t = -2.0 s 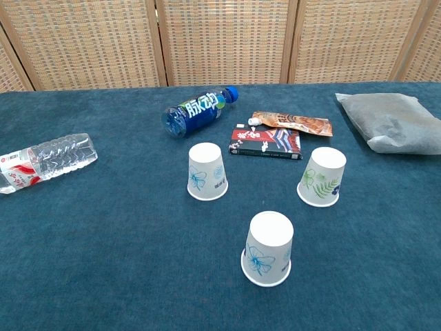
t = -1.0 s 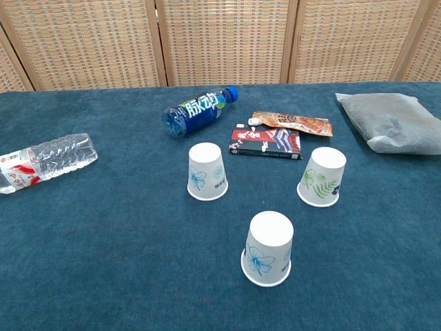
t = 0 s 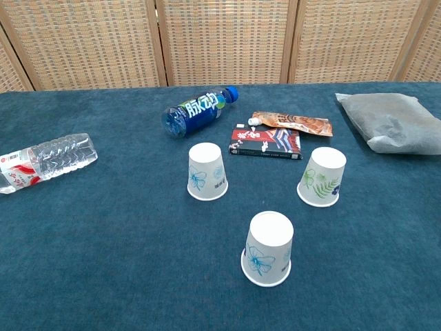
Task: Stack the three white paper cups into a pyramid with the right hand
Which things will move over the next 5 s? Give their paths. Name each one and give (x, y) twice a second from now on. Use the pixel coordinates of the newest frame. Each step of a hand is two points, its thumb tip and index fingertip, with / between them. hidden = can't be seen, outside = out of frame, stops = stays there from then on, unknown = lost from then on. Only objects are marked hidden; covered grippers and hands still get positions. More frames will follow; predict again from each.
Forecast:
white paper cup with blue flower: (267, 249) (267, 249) (267, 249) (267, 249) (267, 249) (268, 249) (270, 248) (264, 223) (255, 182) (257, 167) (262, 166)
right robot hand: outside (440, 219)/(402, 145) (363, 238)/(313, 171) (329, 245)/(283, 181) (305, 252)/(262, 191) (289, 266)/(249, 207) (287, 262)/(259, 222) (278, 237)/(254, 198) (267, 192)/(246, 155) (266, 175)/(247, 141) (269, 174)/(252, 142)

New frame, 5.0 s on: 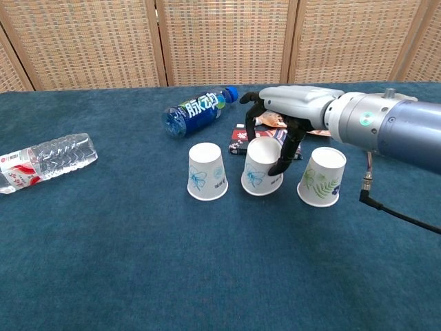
white paper cup with blue flower: (263, 166) (263, 175) stops
white paper cup with blue flower: (207, 172) (207, 172) (207, 172) (207, 172) (207, 172) (207, 172) (207, 172) (207, 172) (207, 175) (196, 172) (210, 137)
right robot hand: (269, 174)/(252, 142) (272, 181)/(247, 147) (278, 180)/(249, 141) (274, 166)/(244, 124) (259, 159)/(228, 116) (236, 162)/(204, 118) (216, 174)/(185, 128) (211, 181)/(183, 139) (210, 185)/(192, 158) (200, 183)/(184, 154) (217, 150)/(197, 117)

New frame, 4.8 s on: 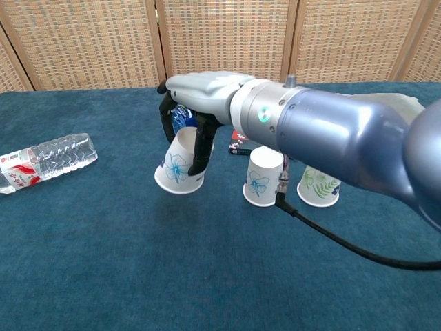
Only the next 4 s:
white paper cup with blue flower: (185, 161) (239, 109) (277, 124) (296, 131) (304, 130) (306, 133) (305, 137) stops
right robot hand: (190, 173)/(172, 143) (248, 123)/(227, 88) (286, 138)/(264, 107) (306, 145)/(284, 115) (314, 144)/(291, 115) (314, 147)/(285, 112) (315, 149)/(277, 103) (347, 135)/(299, 70) (398, 126)/(349, 37)

